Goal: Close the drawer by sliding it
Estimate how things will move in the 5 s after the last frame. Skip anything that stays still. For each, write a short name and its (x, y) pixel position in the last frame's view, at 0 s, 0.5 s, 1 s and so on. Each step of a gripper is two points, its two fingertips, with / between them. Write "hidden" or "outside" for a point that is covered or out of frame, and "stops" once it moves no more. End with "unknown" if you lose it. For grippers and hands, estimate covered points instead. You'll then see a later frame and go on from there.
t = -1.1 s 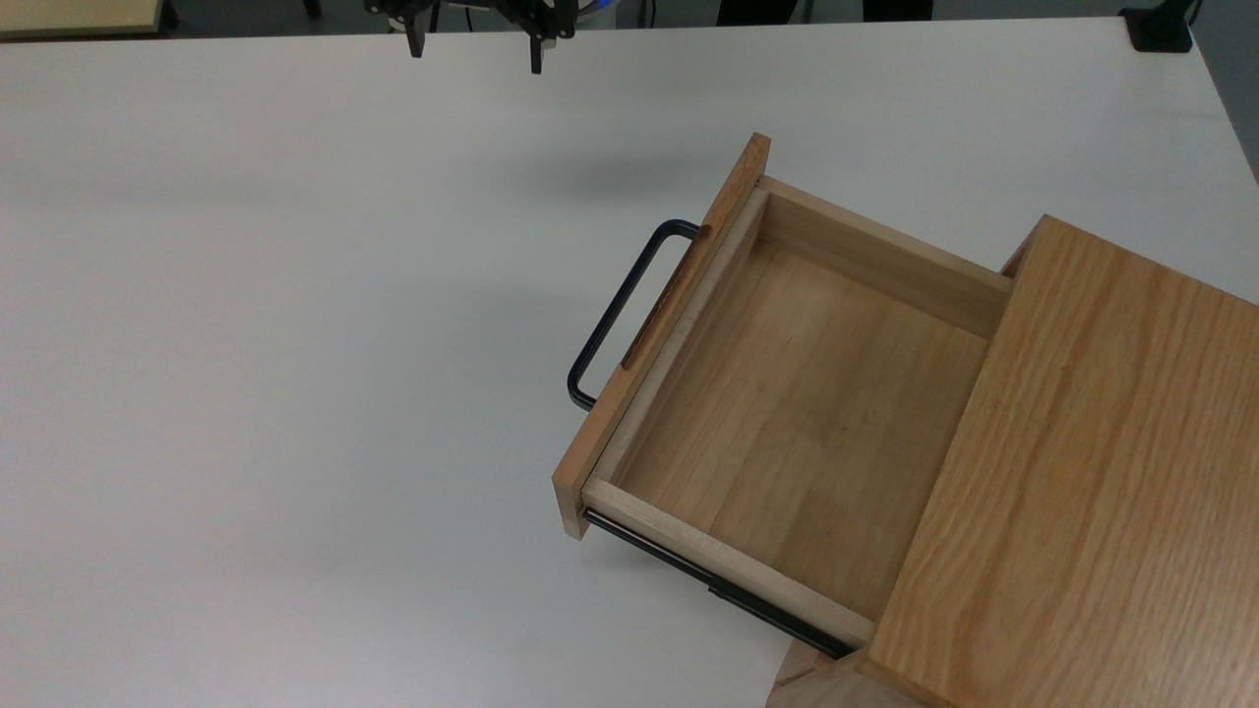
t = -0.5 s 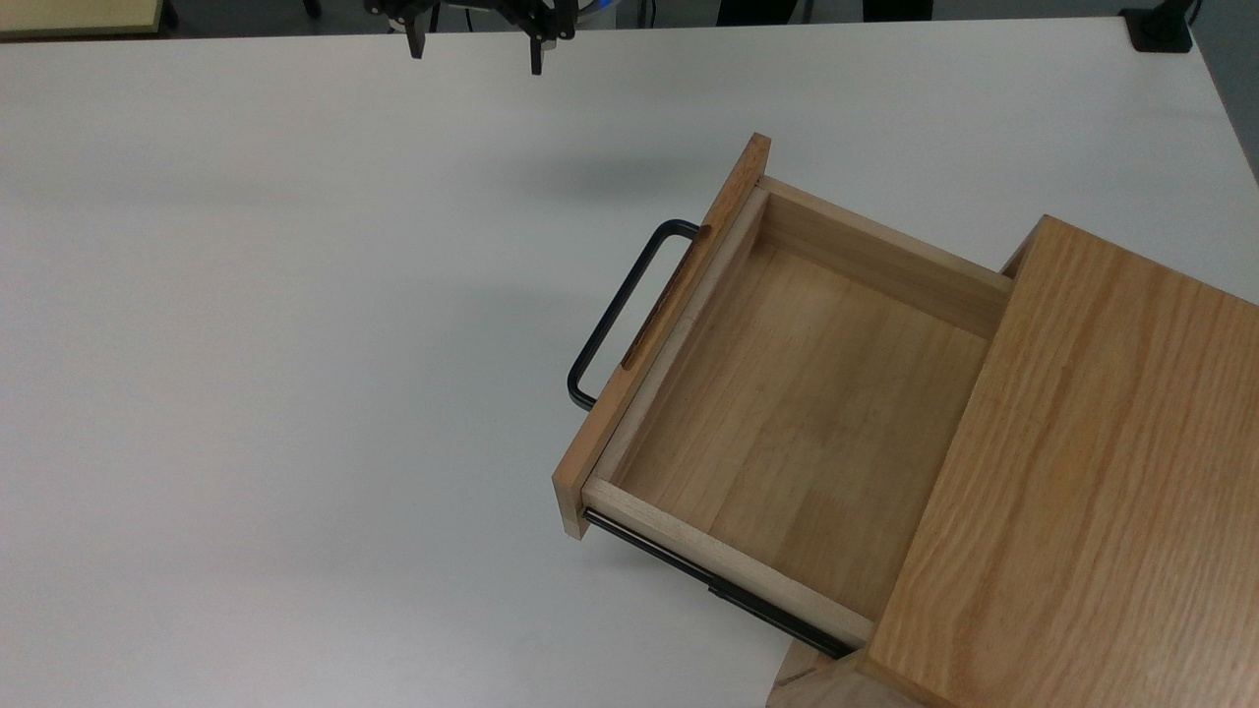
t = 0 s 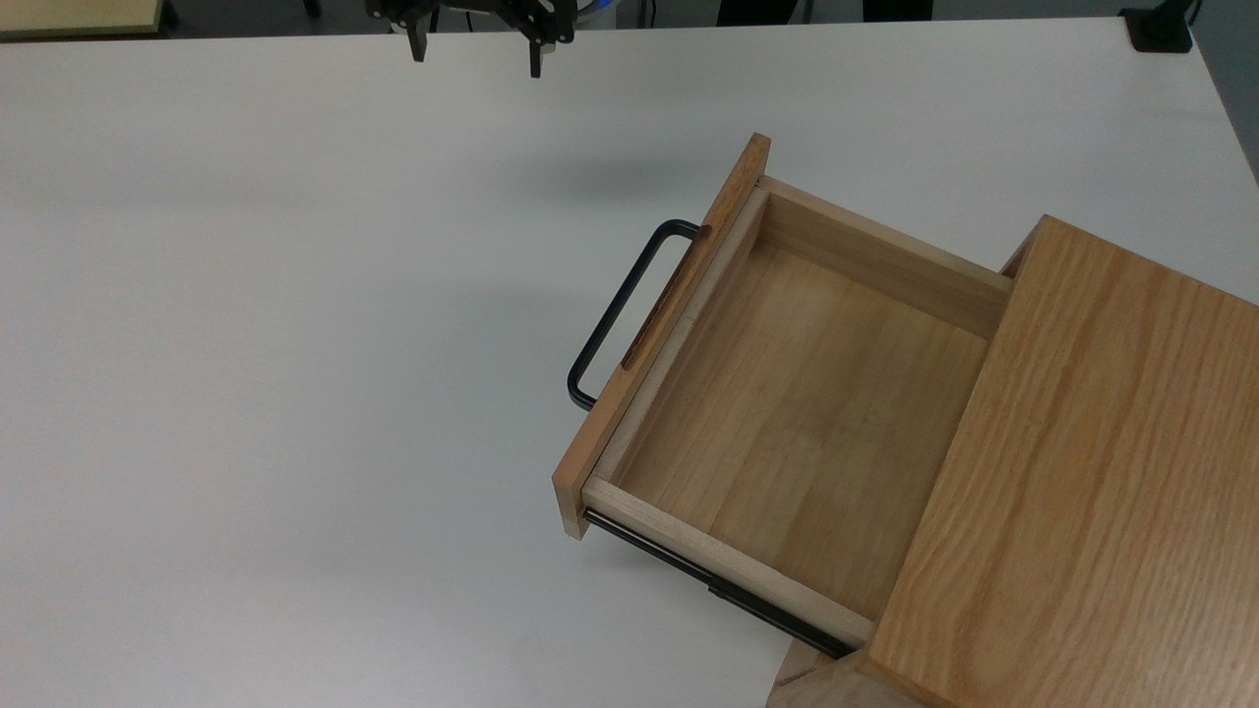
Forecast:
wooden drawer with black handle: (793, 395) (793, 395) (793, 395) (793, 396) (801, 399) (803, 401) (834, 416) (899, 447) (1016, 503) (1069, 527) (1070, 529)
gripper: (428, 56)/(533, 70) (474, 77)/(500, 80) (485, 162)/(489, 163) (547, 271)/(551, 272) (591, 312)/(595, 313) (561, 316)/(565, 315) (633, 316)/(637, 314) (733, 329)/(734, 328) (841, 388)/(842, 387) (904, 387)/(905, 386) (892, 390)/(893, 389)

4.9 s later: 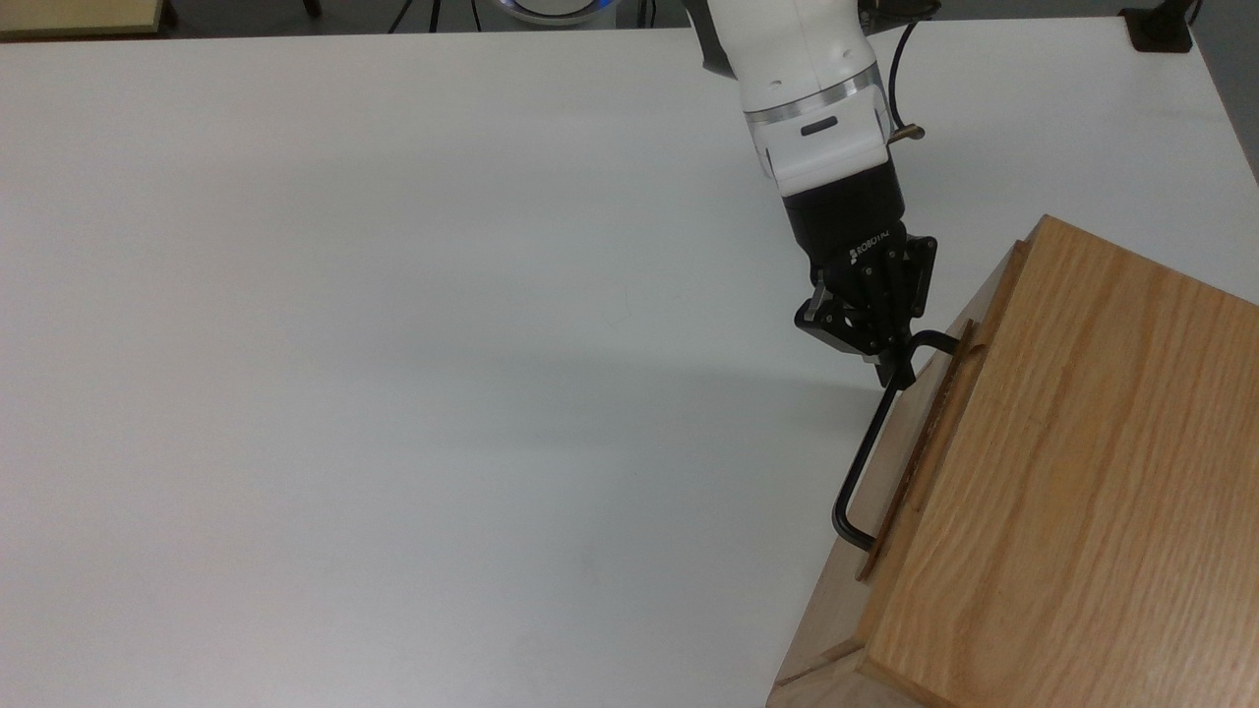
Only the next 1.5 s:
gripper: (903, 388)/(903, 387) (765, 370)/(765, 369) (522, 248)/(523, 247) (425, 153)/(426, 153)

